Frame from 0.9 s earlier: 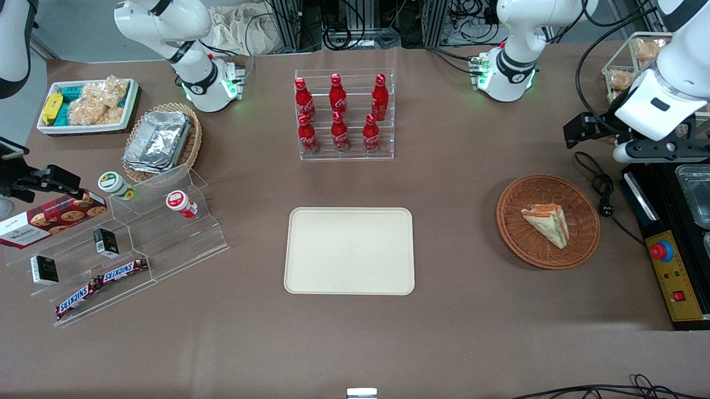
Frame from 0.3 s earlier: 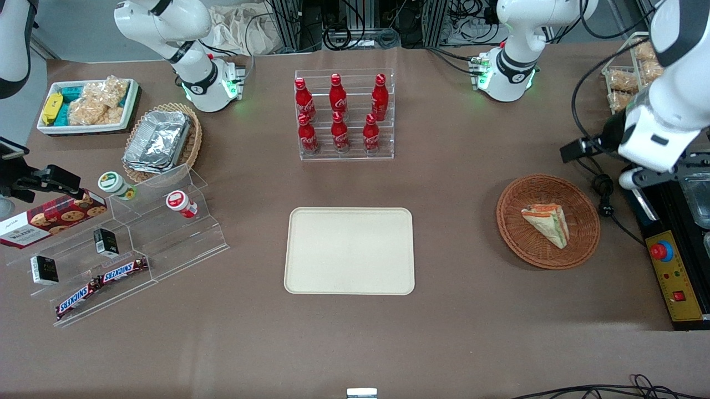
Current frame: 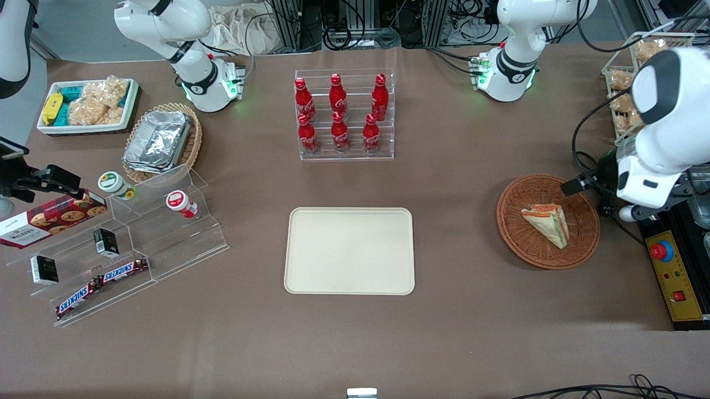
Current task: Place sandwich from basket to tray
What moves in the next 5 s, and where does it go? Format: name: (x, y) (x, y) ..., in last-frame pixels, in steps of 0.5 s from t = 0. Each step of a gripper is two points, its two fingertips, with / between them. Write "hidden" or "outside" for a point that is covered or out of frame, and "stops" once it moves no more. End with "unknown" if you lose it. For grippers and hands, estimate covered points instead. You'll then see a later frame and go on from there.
wrapped triangular sandwich: (549, 223) (549, 223) (549, 223) (549, 223) (560, 217) (472, 205) (441, 219) (409, 234) (397, 239) stops
gripper: (567, 195)/(599, 180) (548, 216)/(571, 198) (549, 226)/(569, 207) (545, 229)/(554, 219) (555, 218)/(563, 213) (460, 195)/(467, 194) (406, 214)/(413, 215) (394, 235)/(402, 236) (388, 243)/(417, 241) (436, 239)/(470, 231) (521, 180)/(561, 175)

